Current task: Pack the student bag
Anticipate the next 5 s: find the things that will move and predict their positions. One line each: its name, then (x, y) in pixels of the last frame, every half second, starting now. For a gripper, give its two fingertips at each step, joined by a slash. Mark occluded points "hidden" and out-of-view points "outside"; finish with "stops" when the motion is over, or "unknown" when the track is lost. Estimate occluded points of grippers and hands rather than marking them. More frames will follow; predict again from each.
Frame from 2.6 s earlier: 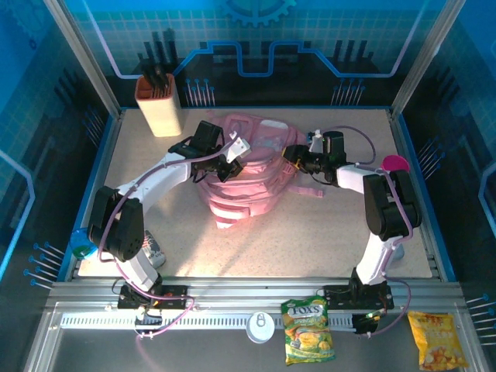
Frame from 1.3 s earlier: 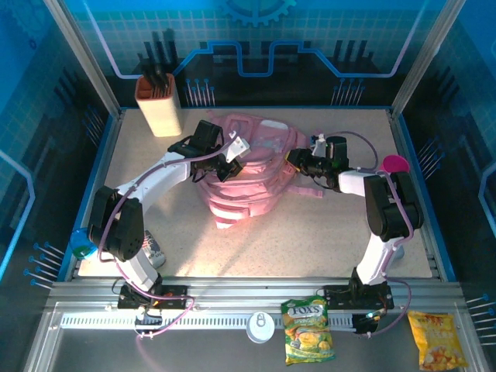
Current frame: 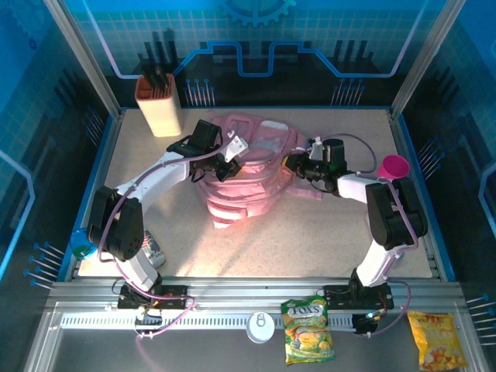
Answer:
pink backpack: (248, 165) (248, 165) (249, 165) (248, 163) (248, 163) (248, 163) (252, 164) (257, 164) (262, 161) stops
robot's left gripper: (239, 168)/(240, 168) (240, 169)/(241, 169) (245, 167)/(245, 168) (243, 166)/(244, 167) (243, 166)/(243, 166) (244, 165)/(244, 166) (247, 166)/(247, 167) (258, 164)/(259, 164) (266, 157)/(266, 157) stops
robot's right gripper: (283, 163)/(284, 164) (270, 181)/(272, 183) (275, 177)/(282, 178) (271, 175)/(277, 175) (270, 173)/(272, 172) (279, 172)/(280, 172) (285, 175)/(285, 174) (275, 184)/(276, 184) (272, 183)/(282, 182) (283, 160)/(292, 172) (279, 148)/(286, 161)

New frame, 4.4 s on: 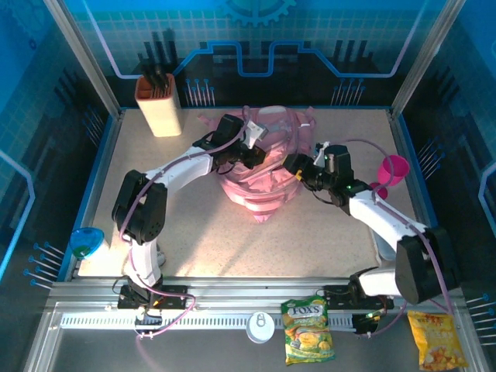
robot's left gripper: (264, 155)/(265, 156) (263, 157)/(264, 157) (256, 160)/(262, 164) (249, 178)/(261, 178) (255, 180)/(263, 180) (257, 181)/(262, 180) (250, 183)/(250, 183) (227, 182)/(227, 182) (246, 184)/(247, 184) (244, 183)/(244, 183) (224, 173)/(224, 173)
robot's right gripper: (284, 162)/(294, 172) (280, 149)/(287, 161) (274, 144)/(280, 157) (271, 152)/(274, 157) (271, 152)/(274, 158) (271, 153)/(274, 157) (275, 156)/(278, 159) (280, 155)/(283, 161) (267, 162)/(273, 172) (268, 163)/(270, 166) (277, 157)/(278, 159)

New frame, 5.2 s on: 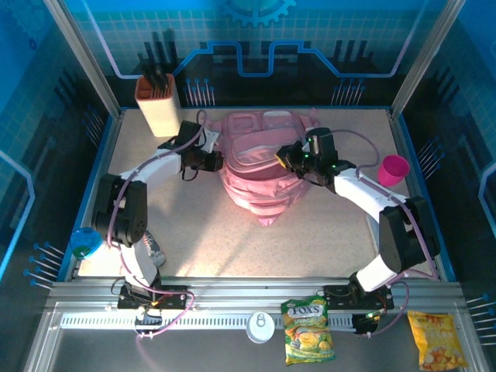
light blue pencil case: (385, 236) (385, 236) (385, 236) (385, 236) (385, 236) (380, 233) (349, 214) (333, 205) (335, 204) (341, 202) (340, 201)
robot's left gripper: (221, 163)/(221, 163) (209, 149)/(217, 149) (181, 142)/(206, 140) (185, 142)/(210, 139) (189, 144)/(213, 141) (189, 144)/(214, 141) (190, 144)/(214, 142) (194, 144)/(218, 142) (201, 142)/(224, 140) (212, 143)/(235, 144) (237, 154)/(256, 164)
robot's right gripper: (277, 155)/(278, 157) (274, 154)/(275, 157) (290, 166)/(308, 178) (340, 194)/(363, 207) (367, 212)/(390, 228) (363, 217)/(385, 234) (327, 200)/(345, 217) (318, 192)/(344, 199) (325, 208)/(352, 210) (324, 212)/(350, 216) (324, 210)/(349, 217)

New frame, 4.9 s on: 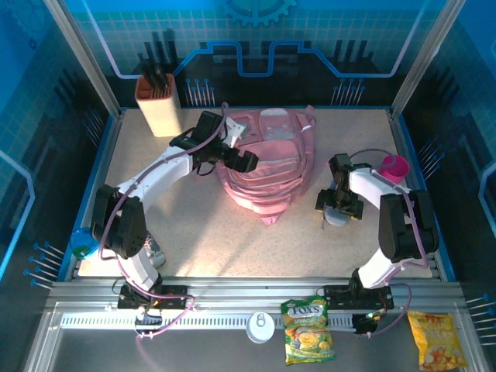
light blue pencil case: (339, 202) (341, 199) (339, 191) (323, 183) (306, 176) (290, 167) (279, 157) (275, 157) hidden hidden hidden
robot's left gripper: (235, 153)/(255, 162) (251, 161)/(264, 174) (264, 171)/(270, 180) (267, 170)/(267, 170) (265, 149)/(265, 149) (272, 141)/(272, 141) (271, 136)/(271, 136) (272, 137)/(272, 137) (271, 136)/(271, 136) (271, 137)/(271, 137) (251, 145)/(267, 148)
robot's right gripper: (323, 210)/(350, 216) (327, 209)/(347, 215) (328, 199)/(348, 206) (328, 192)/(347, 200) (305, 185)/(323, 191) (274, 169)/(289, 178) (263, 159)/(283, 171) (273, 168)/(283, 176) (265, 150)/(268, 153) (276, 162)/(283, 170) (303, 166)/(315, 179)

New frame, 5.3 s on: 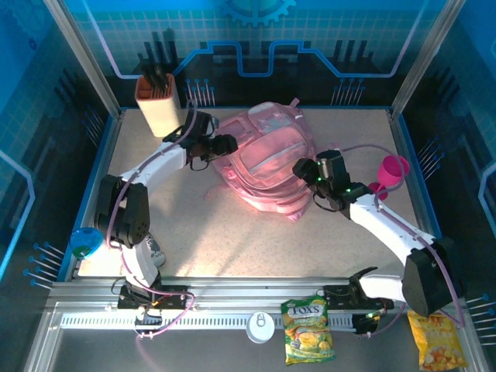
robot's left gripper: (222, 153)/(236, 148) (222, 158)/(230, 150) (227, 158)/(231, 154) (229, 154)/(230, 153) (227, 159)/(227, 159) (240, 168)/(240, 168) stops
robot's right gripper: (299, 167)/(312, 179) (283, 164)/(296, 174) (273, 159)/(285, 168) (272, 161)/(284, 170) (277, 149)/(289, 157) (292, 149)/(307, 157) (256, 182)/(267, 187) (245, 181)/(253, 185) (245, 177)/(252, 181) (249, 176)/(255, 179) (252, 178)/(252, 178)

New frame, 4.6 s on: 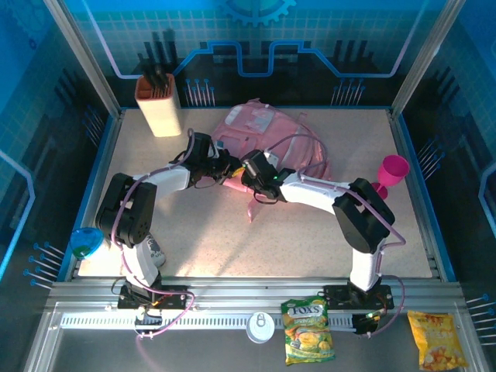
pink backpack: (270, 152) (270, 152) (269, 151) (268, 150) (267, 148) (262, 148) (256, 148) (250, 149) stops
robot's left gripper: (244, 168)/(244, 168) (243, 168)/(244, 168) (242, 167)/(242, 167) (240, 165)/(240, 165) (240, 165)/(241, 163) (224, 174)/(229, 164) (235, 173)/(239, 164) (237, 171)/(238, 170) stops
robot's right gripper: (248, 175)/(254, 178) (254, 179)/(255, 179) (279, 185)/(279, 185) (276, 184)/(278, 184) (290, 177)/(290, 177) (257, 176)/(257, 176) (248, 178)/(248, 178) (252, 182)/(252, 182) (250, 182)/(256, 181) (253, 186)/(258, 185) (281, 176)/(282, 176)

